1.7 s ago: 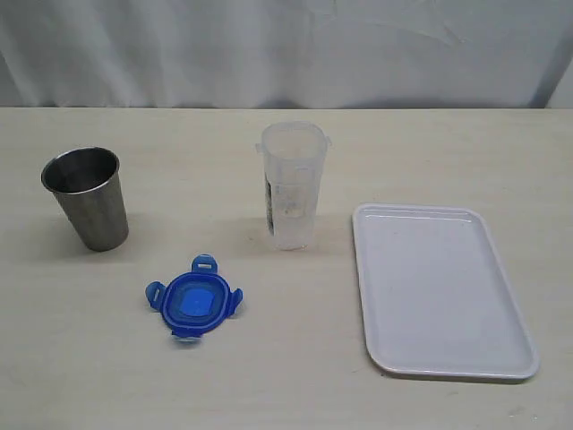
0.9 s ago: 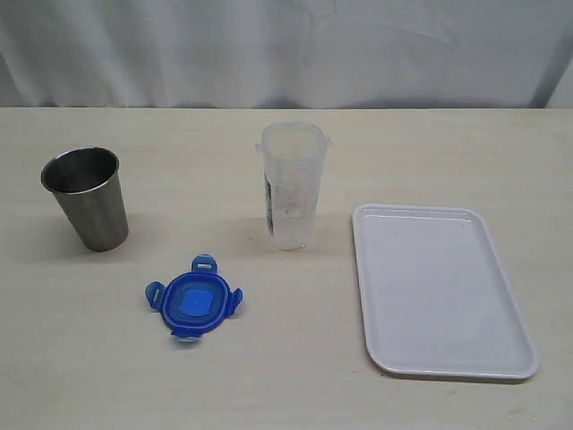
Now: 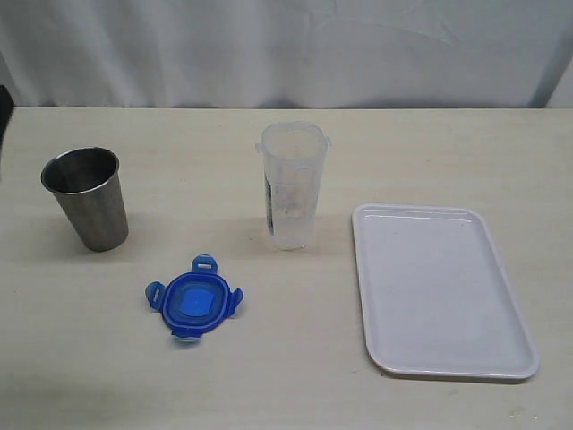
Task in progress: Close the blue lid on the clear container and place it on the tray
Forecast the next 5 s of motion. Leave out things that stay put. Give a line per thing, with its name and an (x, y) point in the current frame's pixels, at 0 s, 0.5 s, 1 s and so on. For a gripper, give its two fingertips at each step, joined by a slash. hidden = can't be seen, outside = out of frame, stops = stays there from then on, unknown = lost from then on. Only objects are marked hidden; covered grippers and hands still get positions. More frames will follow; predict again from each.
steel cup: (89, 197) (89, 197) (89, 197) (89, 197) (89, 197) (89, 197) (89, 197) (91, 197) (98, 198) (105, 198) (126, 170)
robot's left gripper: outside/(8, 97) (13, 168)/(95, 186) (31, 201)/(107, 219) (53, 201)/(123, 217) (69, 198)/(135, 210) (72, 190)/(137, 202) (72, 188)/(137, 200) (75, 188)/(134, 199) (85, 190)/(135, 199) (95, 187)/(144, 199) (118, 161)/(163, 175)

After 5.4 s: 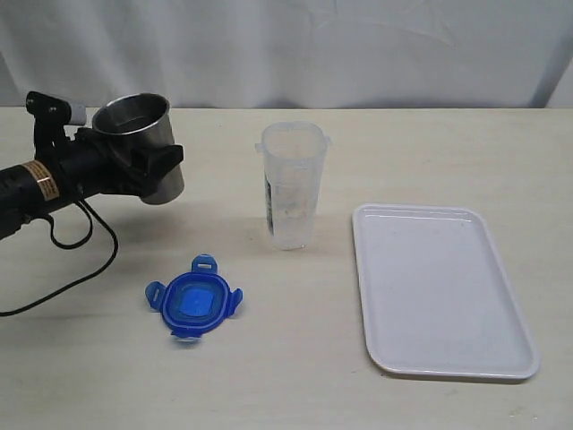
steel cup: (142, 147) (193, 114) (227, 99) (229, 100) (233, 93) (239, 89) (242, 90) (242, 92) (242, 94) (244, 95) (261, 93)
robot's left gripper: (140, 137)/(181, 151) (187, 103)/(229, 125) (217, 86)/(260, 113) (223, 88)/(264, 116) (226, 80)/(269, 104) (230, 73)/(270, 109) (239, 68)/(272, 117) (237, 69)/(267, 122) (237, 69)/(264, 125) (234, 69)/(261, 124) (248, 61)/(277, 117)

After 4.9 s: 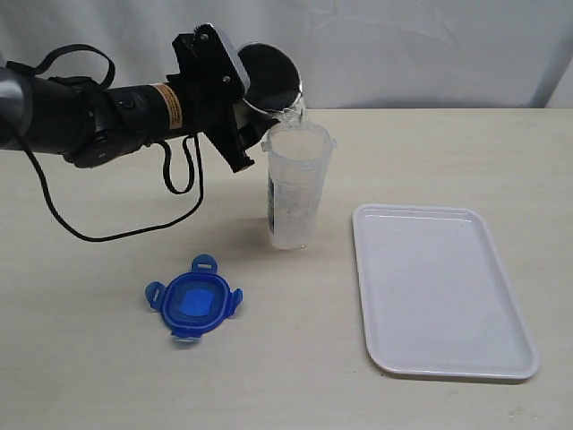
steel cup: (261, 93) (261, 90) (261, 93) (260, 95) (257, 91) (191, 92) (125, 93) (73, 96) (82, 112) (87, 118) (87, 118)
robot's left gripper: (248, 66)/(276, 121) (249, 61)/(275, 118) (249, 62)/(271, 121) (247, 65)/(268, 124) (242, 68)/(271, 122) (186, 62)/(232, 88) (98, 61)/(146, 72) (61, 96)/(106, 97) (74, 110)/(117, 116) (77, 111)/(119, 118) (77, 108)/(122, 115)

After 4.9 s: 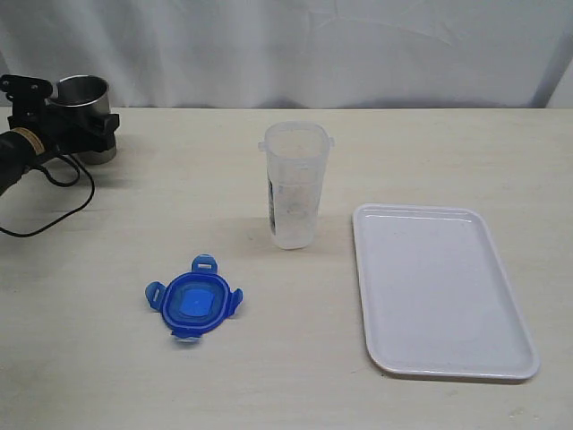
robot's left gripper: (78, 111)/(120, 118) (77, 104)/(122, 111) (73, 103)/(126, 112) (72, 111)/(125, 121) (76, 114)/(127, 122) (69, 124)/(119, 131) (39, 125)/(95, 133) outside/(34, 33) outside outside/(20, 125) outside/(58, 150)

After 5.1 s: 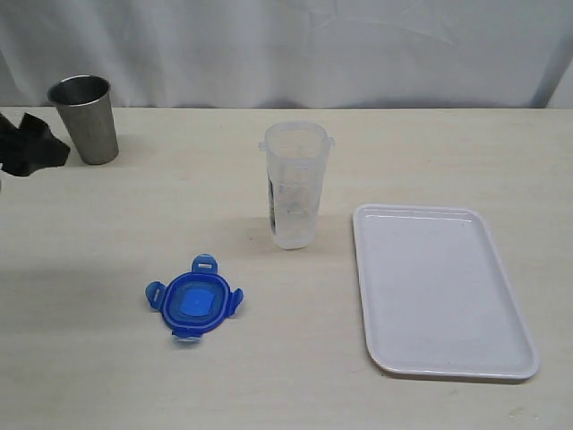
blue lid: (194, 300) (194, 300) (194, 300) (194, 300) (194, 300) (196, 300) (198, 300) (198, 300) (198, 303) (196, 304) (187, 278)
robot's left gripper: outside/(73, 154) (51, 220)/(127, 229) (58, 234)/(134, 236) (82, 271)/(156, 262) (142, 284)/(185, 288) (145, 298)/(185, 300) (142, 295)/(182, 296) (143, 301)/(182, 301) (150, 297)/(172, 296) (159, 296)/(165, 296) (158, 274)/(164, 275)

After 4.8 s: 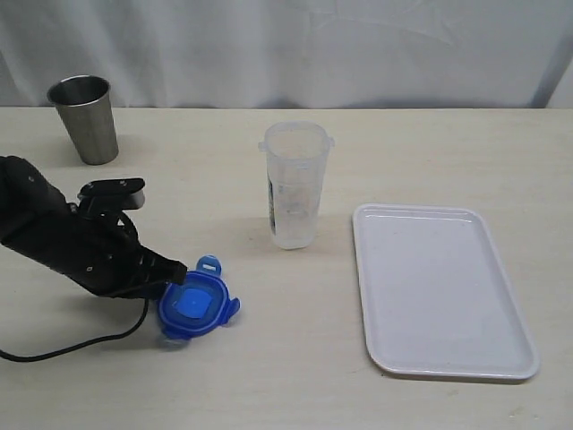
blue lid: (194, 302) (176, 241) (165, 171) (189, 79) (237, 38) (271, 48) (280, 58) (279, 59) (296, 65) (296, 89) (295, 107)
robot's left gripper: (159, 291)/(165, 291) (150, 237)/(156, 238) (142, 161)/(148, 163) (151, 47)/(157, 52) outside/(218, 1) outside (307, 47)/(307, 55) (267, 29)/(269, 38) (276, 9)/(278, 18) (268, 50)/(270, 58) (278, 76)/(280, 84)

